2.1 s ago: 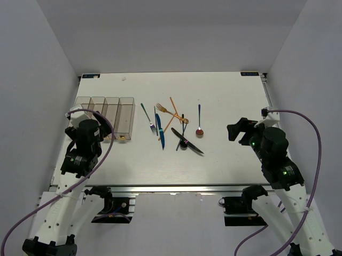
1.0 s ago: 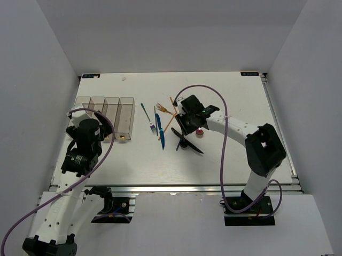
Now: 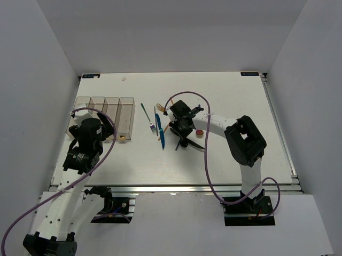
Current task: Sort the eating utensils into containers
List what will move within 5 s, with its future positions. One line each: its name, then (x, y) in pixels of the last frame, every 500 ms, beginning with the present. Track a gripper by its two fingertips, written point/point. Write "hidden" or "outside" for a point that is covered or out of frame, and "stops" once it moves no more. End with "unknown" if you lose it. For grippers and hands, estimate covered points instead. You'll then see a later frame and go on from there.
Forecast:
black knife: (188, 140) (187, 139) (186, 138) (172, 130) (138, 116) (140, 120) (140, 121) (140, 121) (140, 121) (141, 121) (146, 127)
robot's left gripper: (89, 132)/(107, 123) (89, 132)/(107, 123) (90, 132)/(107, 123) (90, 132)/(107, 123) (87, 133)/(104, 123) (86, 133)/(103, 123) (103, 127)/(120, 119) (132, 112)/(143, 108) (134, 114)/(141, 112) (137, 116)/(141, 115) (142, 119)/(145, 118)
robot's right gripper: (181, 137)/(183, 136) (181, 137)/(183, 135) (181, 135)/(181, 135) (176, 125)/(176, 125) (145, 100)/(145, 100) (145, 107)/(147, 107) (164, 107)/(180, 106) (188, 121)/(203, 121) stops

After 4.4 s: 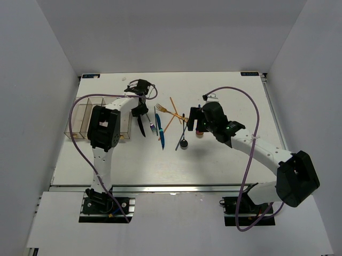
black knife: (140, 121) (146, 126) (152, 132) (150, 134) (149, 134) (148, 134) (147, 134) (144, 137) (143, 136) (143, 129) (135, 117)
robot's left gripper: (136, 116)/(141, 114) (141, 119)/(144, 118) (149, 129)/(152, 128) (142, 132)/(151, 130) (143, 128)/(150, 126) (145, 127)/(147, 126) (144, 127)/(146, 127) (142, 129)/(144, 129) (142, 128)/(144, 128) (143, 121)/(146, 121) (132, 105)/(134, 105)

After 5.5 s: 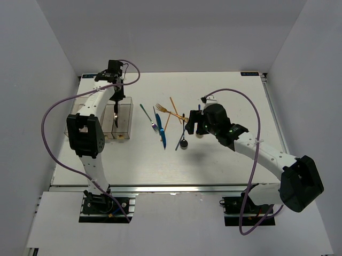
black knife: (116, 109) (120, 120) (122, 118) stops
robot's left gripper: (116, 100)/(118, 100) (120, 113)/(122, 113) (119, 102)/(126, 102) (100, 110)/(117, 104) (102, 134)/(118, 128) (103, 133)/(120, 127) stops
robot's right gripper: (186, 126)/(199, 125) (186, 127)/(199, 125) (185, 127)/(199, 125) (173, 129)/(187, 126) (163, 128)/(170, 126) (159, 121)/(164, 118) (159, 123)/(163, 121) (159, 125)/(163, 123) (159, 126)/(163, 125) (160, 125)/(164, 124) (162, 125)/(164, 124)

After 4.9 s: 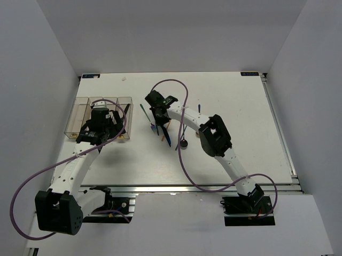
blue knife: (165, 130) (170, 134) (172, 135) (170, 135) (160, 136) (151, 138) (139, 126) (116, 105) (118, 102) (123, 109) (128, 120)
orange chopstick: (168, 127) (173, 130) stops
robot's left gripper: (104, 134)/(121, 128) (105, 134)/(121, 128) (105, 134)/(121, 128) (106, 133)/(123, 128) (136, 124)/(145, 116) (144, 120)/(146, 117) (134, 105)/(134, 105) (113, 92)/(113, 92) (117, 87)/(117, 87) (121, 94)/(122, 94) (106, 87)/(123, 85)
robot's right gripper: (162, 125)/(164, 124) (166, 127)/(168, 127) (168, 129)/(170, 128) (167, 126)/(169, 126) (152, 126)/(154, 126) (144, 129)/(146, 129) (149, 131)/(163, 125) (185, 127)/(200, 123) (187, 132)/(202, 128) stops

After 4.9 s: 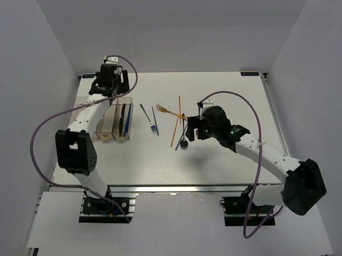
iridescent spoon: (199, 121) (199, 121) (199, 121) (200, 121) (202, 125) (189, 129) (168, 130) (155, 131) (125, 115) (114, 112) (108, 115)
robot's left gripper: (107, 88)/(124, 87) (92, 106)/(111, 99) (101, 130)/(118, 124) (103, 130)/(120, 125) (107, 129)/(124, 124) (135, 127)/(146, 122) (151, 122)/(160, 117) (156, 119)/(156, 119) (130, 94)/(130, 94) (109, 97)/(109, 97) (105, 100)/(107, 100)
robot's right gripper: (186, 134)/(201, 129) (189, 125)/(205, 125) (198, 120)/(203, 120) (200, 121)/(201, 121) (201, 128)/(201, 128) (199, 125)/(199, 125) (166, 130)/(166, 130) (154, 134)/(154, 134) (178, 120)/(192, 117) (184, 133)/(198, 129) (184, 134)/(197, 129)

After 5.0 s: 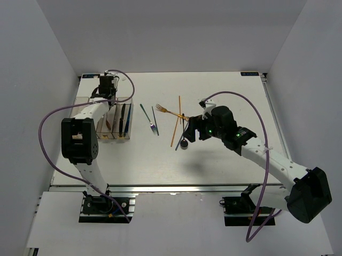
robot's left gripper: (105, 101)/(107, 101) (87, 90)/(105, 87) (85, 121)/(103, 113) (98, 128)/(115, 122) (99, 128)/(116, 122) (100, 128)/(117, 123) (100, 128)/(118, 123) (100, 128)/(118, 123) (101, 128)/(119, 123) (104, 129)/(121, 124) (107, 129)/(124, 124)
robot's right gripper: (184, 134)/(197, 129) (181, 131)/(195, 127) (182, 121)/(189, 120) (182, 132)/(185, 132) (183, 133)/(185, 133) (183, 133)/(184, 133) (184, 133)/(184, 133) (186, 133)/(186, 133) (188, 135)/(188, 135) stops

